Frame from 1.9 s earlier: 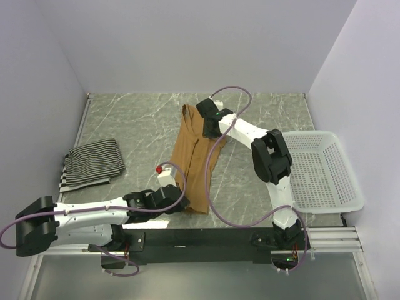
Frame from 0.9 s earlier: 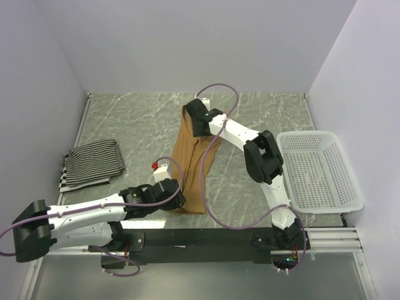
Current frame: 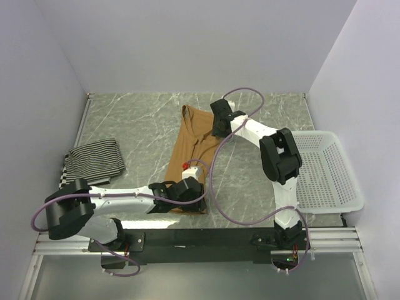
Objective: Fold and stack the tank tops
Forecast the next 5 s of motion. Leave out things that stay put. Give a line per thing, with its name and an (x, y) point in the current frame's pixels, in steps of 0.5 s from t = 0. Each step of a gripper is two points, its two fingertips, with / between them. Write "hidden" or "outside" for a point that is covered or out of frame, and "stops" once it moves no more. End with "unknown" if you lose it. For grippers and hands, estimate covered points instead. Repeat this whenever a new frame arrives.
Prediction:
robot's left gripper: (197, 205)/(206, 206) (201, 208)/(209, 210) (201, 209)/(206, 210) (201, 216)/(201, 216) (199, 221)/(202, 222) (194, 203)/(200, 204) (189, 198)/(195, 199) stops
robot's right gripper: (216, 135)/(222, 136) (219, 138)/(222, 139) (221, 138)/(221, 138) (225, 137)/(225, 137) (224, 141)/(229, 141) (229, 126)/(234, 128) (227, 123)/(232, 124) (229, 118)/(229, 118) (225, 120)/(225, 120) stops

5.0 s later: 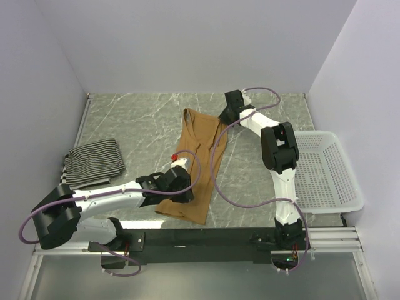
robot's left gripper: (189, 197)/(193, 197) (188, 201)/(189, 201) (186, 205)/(186, 205) (187, 206)/(187, 206) (186, 209)/(186, 209) (184, 212)/(184, 212) (184, 212)/(184, 212) (182, 178)/(187, 177) (171, 172)/(177, 171) (158, 190)/(167, 186) (154, 202)/(162, 197)
robot's right gripper: (222, 120)/(222, 120) (219, 118)/(219, 118) (216, 117)/(216, 117) (214, 117)/(214, 117) (211, 117)/(211, 117) (209, 116)/(209, 116) (200, 109)/(204, 113) (203, 110)/(208, 115) (211, 142)/(216, 144) (215, 164)/(221, 165) (210, 208)/(218, 210)

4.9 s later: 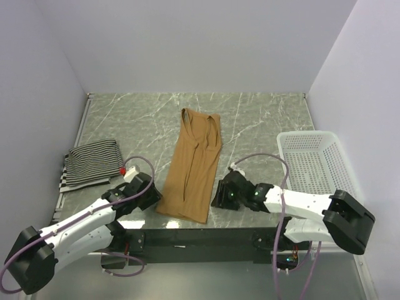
brown tank top: (194, 166) (196, 167) (198, 169) (199, 170) (199, 170) (198, 168) (199, 157) (198, 150) stops
robot's left gripper: (153, 201)/(161, 196) (167, 206)/(172, 203) (179, 214)/(186, 211) (175, 220)/(182, 216) (179, 220)/(179, 220) (177, 211)/(177, 211) (183, 173)/(183, 173) (183, 154)/(183, 154) (175, 150)/(184, 143) (186, 157)/(188, 156) (185, 177)/(186, 177)
robot's right gripper: (212, 205)/(220, 206) (204, 220)/(212, 222) (221, 222)/(224, 222) (221, 220)/(228, 221) (225, 220)/(225, 220) (220, 202)/(220, 202) (220, 175)/(220, 175) (216, 149)/(216, 149) (217, 147)/(223, 149) (210, 155)/(216, 156) (214, 174)/(220, 174)

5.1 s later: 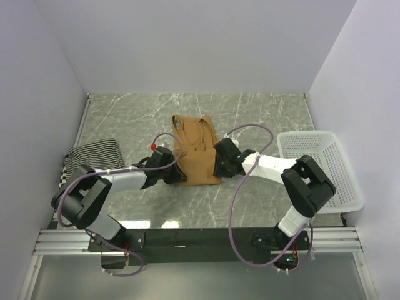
brown tank top: (196, 152) (196, 152) (196, 152) (197, 154) (198, 163) (198, 169) (196, 163) (194, 154) (193, 150) (193, 150) (197, 150)
robot's left gripper: (184, 178)/(186, 177) (173, 179)/(180, 174) (170, 188)/(178, 182) (175, 184)/(178, 181) (176, 185)/(176, 185) (174, 202)/(174, 202) (175, 170)/(175, 170) (173, 136)/(174, 135) (162, 127)/(172, 120) (160, 160)/(172, 153) (166, 159)/(177, 152)
robot's right gripper: (214, 174)/(220, 175) (220, 178)/(228, 180) (215, 183)/(222, 186) (215, 182)/(220, 184) (219, 185)/(219, 185) (222, 207)/(222, 207) (220, 167)/(220, 167) (211, 137)/(211, 137) (217, 132)/(224, 133) (205, 159)/(212, 159) (208, 156)/(215, 157)

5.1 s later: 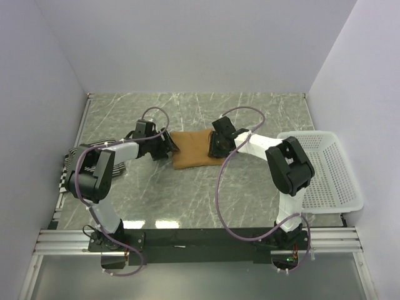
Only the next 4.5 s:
brown tank top: (198, 149) (200, 149) (194, 151) (172, 155) (143, 153) (121, 150) (110, 153) (102, 156) stops
robot's left gripper: (168, 156)/(178, 150) (176, 151)/(185, 147) (184, 151)/(184, 151) (153, 151)/(153, 151) (124, 143)/(124, 143) (111, 133)/(111, 133) (88, 144)/(88, 144) (66, 157)/(83, 146) (85, 139)/(102, 124) (167, 161)/(186, 159)
robot's right gripper: (210, 155)/(216, 156) (213, 153)/(219, 154) (213, 152)/(221, 154) (213, 140)/(221, 141) (209, 141)/(217, 142) (208, 142)/(216, 143) (208, 142)/(216, 143) (207, 144)/(215, 145) (211, 147)/(221, 148) (236, 147)/(252, 151)

